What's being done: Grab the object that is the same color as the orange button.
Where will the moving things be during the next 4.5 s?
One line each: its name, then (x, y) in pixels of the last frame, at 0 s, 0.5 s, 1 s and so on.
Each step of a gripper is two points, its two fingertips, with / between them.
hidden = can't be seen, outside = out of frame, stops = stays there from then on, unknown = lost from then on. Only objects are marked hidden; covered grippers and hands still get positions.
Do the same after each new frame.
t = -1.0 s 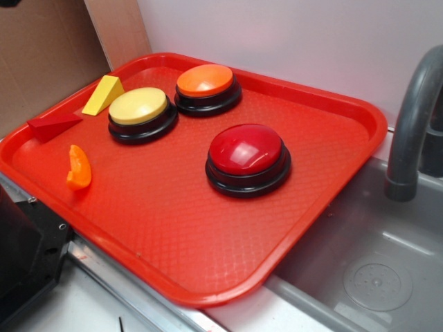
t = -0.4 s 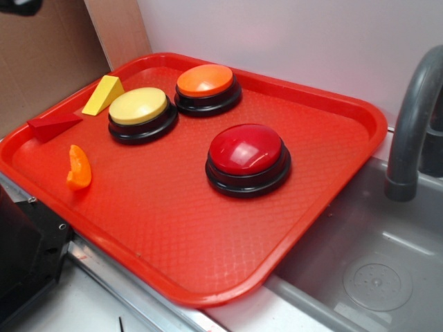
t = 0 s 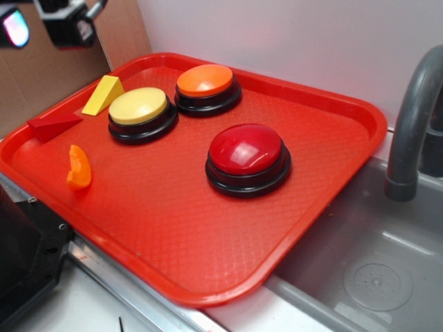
orange fruit slice: (80, 169) (80, 169) (80, 169) (78, 171) (67, 180) (68, 187) (68, 187) (67, 185) (63, 173) (59, 161)
robot's right gripper: (16, 38)/(72, 38) (17, 126)/(70, 117) (49, 167)/(99, 162) (77, 171)/(124, 169) (87, 165)/(113, 165) (62, 120)/(76, 118) (52, 134)/(78, 138) (49, 159)/(75, 179) (79, 182)/(99, 203) (80, 176)/(94, 186)

